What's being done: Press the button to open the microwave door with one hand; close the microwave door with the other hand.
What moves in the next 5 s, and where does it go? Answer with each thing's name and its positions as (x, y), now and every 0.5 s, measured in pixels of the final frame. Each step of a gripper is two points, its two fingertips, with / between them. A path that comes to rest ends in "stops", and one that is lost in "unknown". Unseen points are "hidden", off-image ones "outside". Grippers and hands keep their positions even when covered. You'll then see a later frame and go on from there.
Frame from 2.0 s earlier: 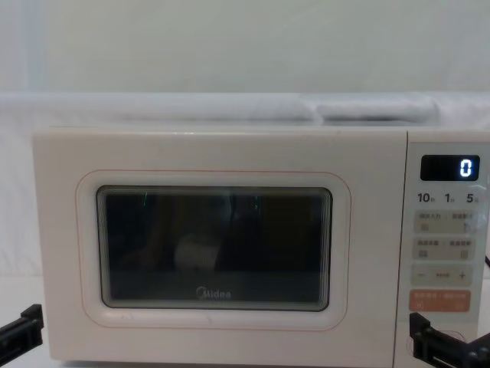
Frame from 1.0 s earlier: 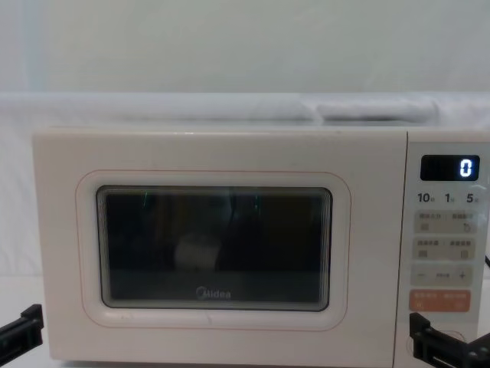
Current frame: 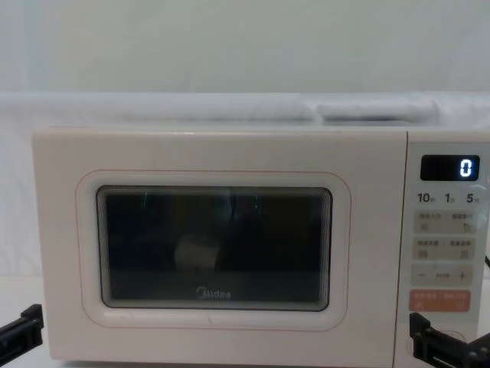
right gripper: (415, 320)/(488, 308) (419, 319)/(488, 308) (435, 316)/(478, 308) (452, 314)/(468, 311) (455, 319)/(464, 318) (451, 332)/(460, 330) (446, 344)/(456, 343) (439, 346)/(448, 344) (432, 348)/(441, 346) (431, 347)/(440, 346) (437, 346)/(447, 344)

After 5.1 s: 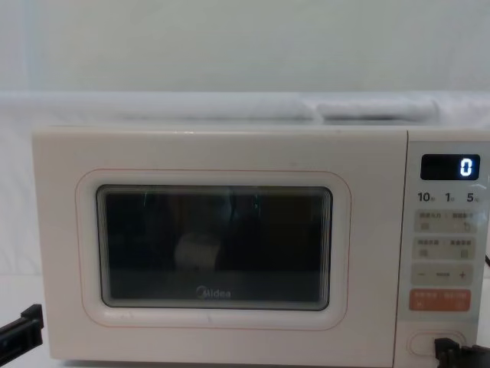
cream microwave door: (220, 248) (220, 248) (218, 248) (216, 248) (217, 249) (218, 250) (158, 252) (37, 253) (44, 253) stops
right gripper: (439, 346)/(448, 344) (442, 343)/(451, 341) (437, 340)/(446, 339) (431, 338)/(441, 336) (423, 338)/(432, 336) (414, 338)/(423, 337) (418, 338)/(427, 336) (430, 338)/(439, 337) (438, 342)/(454, 338) (436, 350)/(474, 336) (434, 360)/(488, 338)

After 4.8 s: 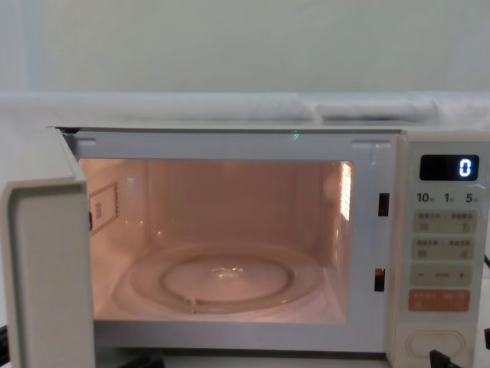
left gripper: (36, 312)/(0, 307) (36, 312)/(0, 307) (36, 312)/(0, 307) (36, 312)/(0, 307) (36, 312)/(0, 307) (36, 312)/(0, 307) (36, 312)/(0, 307) (34, 312)/(0, 306) (23, 309)/(0, 305) (1, 314)/(0, 311) outside

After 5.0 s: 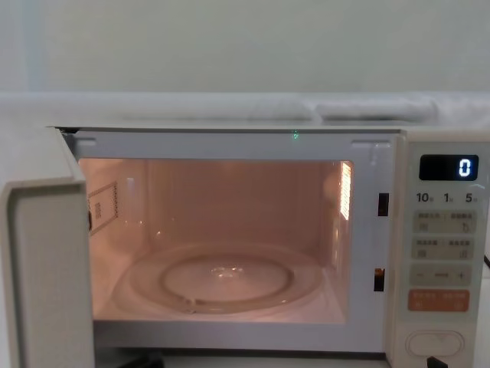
cream microwave door: (47, 253) (47, 253) (47, 253) (47, 253) (47, 253) (142, 255) (204, 258) (222, 256) (224, 255) (224, 253) (223, 250)
left gripper: outside outside outside outside (11, 177)/(3, 174) (72, 172)/(63, 169) (146, 167)/(138, 164) (181, 179)/(173, 176) (204, 174)/(196, 171) (214, 167)/(205, 164) (225, 166)/(217, 164)

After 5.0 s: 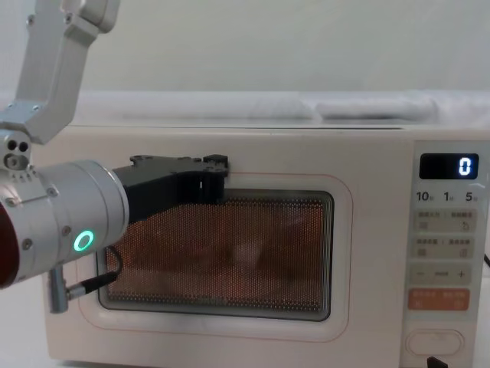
left gripper: (225, 166)/(217, 164) (231, 164)/(223, 162) (233, 165)/(224, 163) (232, 167)/(224, 164) (231, 167)/(222, 165) (230, 168)/(221, 165) (223, 169)/(213, 166) (198, 182)/(175, 178) (142, 224)/(92, 214) (80, 295)/(26, 284) (56, 322)/(0, 313)

